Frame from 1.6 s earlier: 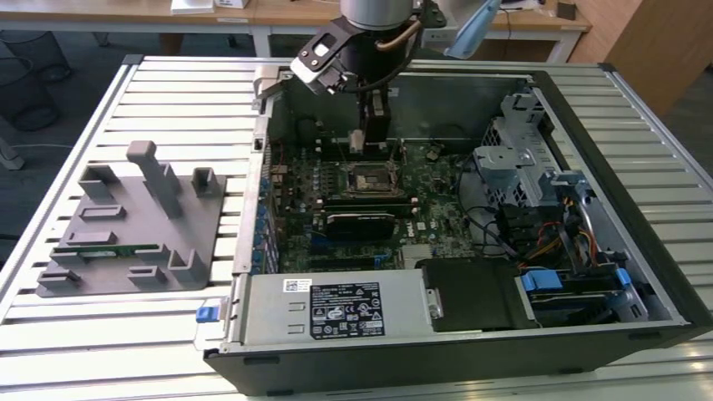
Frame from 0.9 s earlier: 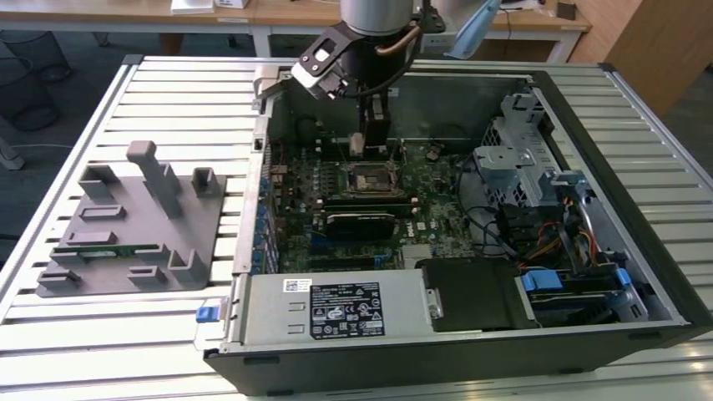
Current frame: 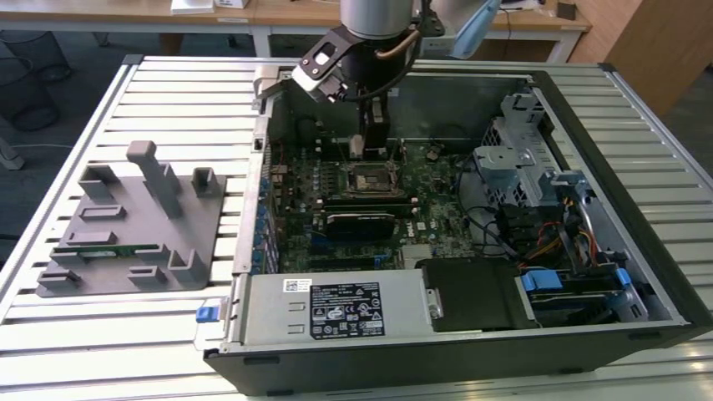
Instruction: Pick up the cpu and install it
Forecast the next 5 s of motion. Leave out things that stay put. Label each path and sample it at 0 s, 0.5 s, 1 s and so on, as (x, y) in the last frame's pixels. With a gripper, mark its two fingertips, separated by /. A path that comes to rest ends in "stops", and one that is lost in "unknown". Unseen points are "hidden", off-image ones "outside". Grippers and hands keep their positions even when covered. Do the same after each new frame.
silver CPU chip: (367, 146) (367, 147) (367, 148) (368, 149) (369, 150) (369, 155) (370, 157) (371, 159) (371, 162) stops
gripper: (370, 165)/(366, 144) (369, 166)/(366, 146) (369, 167)/(366, 147) (371, 168)/(368, 147) (372, 169)/(368, 149) (371, 172)/(368, 152) (372, 174)/(369, 154) (374, 177)/(370, 157) (374, 180)/(370, 160) stops

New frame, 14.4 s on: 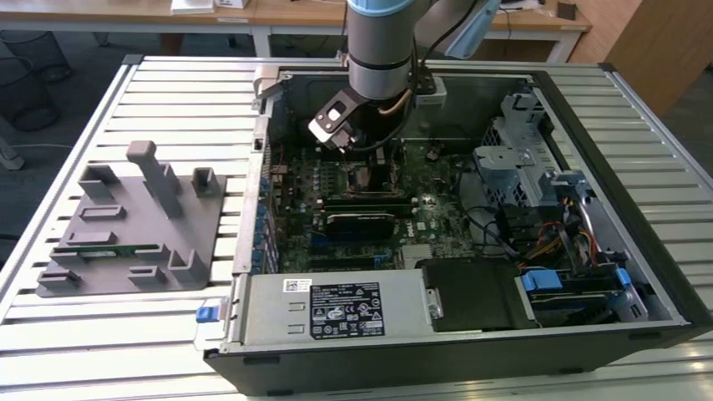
gripper: (375, 193)/(372, 171) (375, 192)/(373, 173) (376, 192)/(373, 173) (376, 192)/(373, 173) (376, 192)/(373, 170) (376, 191)/(373, 168) (376, 190)/(373, 168) (376, 186)/(373, 170) (375, 182)/(374, 173) (375, 177)/(375, 176) (375, 175)/(375, 175)

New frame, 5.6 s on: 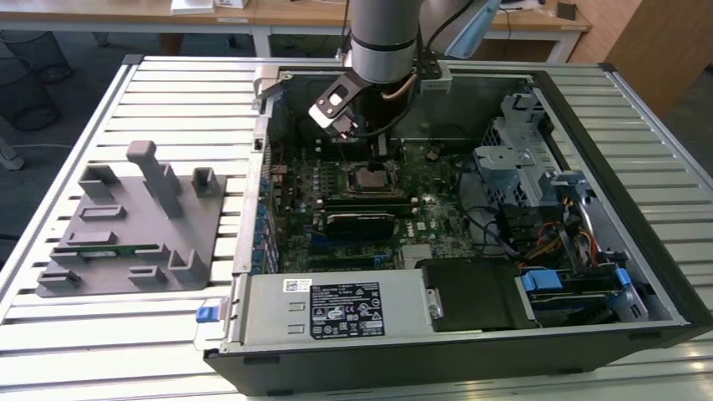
gripper: (375, 174)/(375, 174) (375, 173)/(375, 173) (375, 172)/(375, 172) (375, 171)/(375, 171) (375, 168)/(375, 167) (375, 159)/(375, 159) (376, 162)/(376, 162) (376, 163)/(376, 162) (378, 157)/(378, 157) (384, 157)/(384, 157) (386, 153)/(386, 153)

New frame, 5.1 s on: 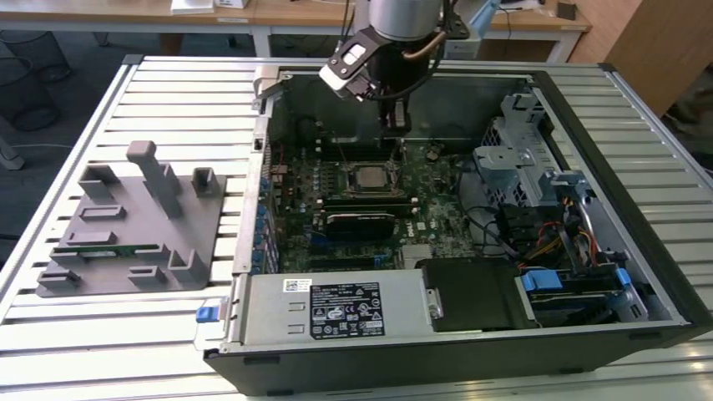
gripper: (387, 153)/(386, 153) (394, 153)/(394, 153) (405, 153)/(404, 153) (412, 153)/(412, 153) (417, 155)/(417, 155) (416, 158)/(416, 158) (414, 160)/(414, 160) (406, 160)/(406, 160) (400, 161)/(400, 161) (395, 165)/(395, 164) (390, 169)/(390, 168)

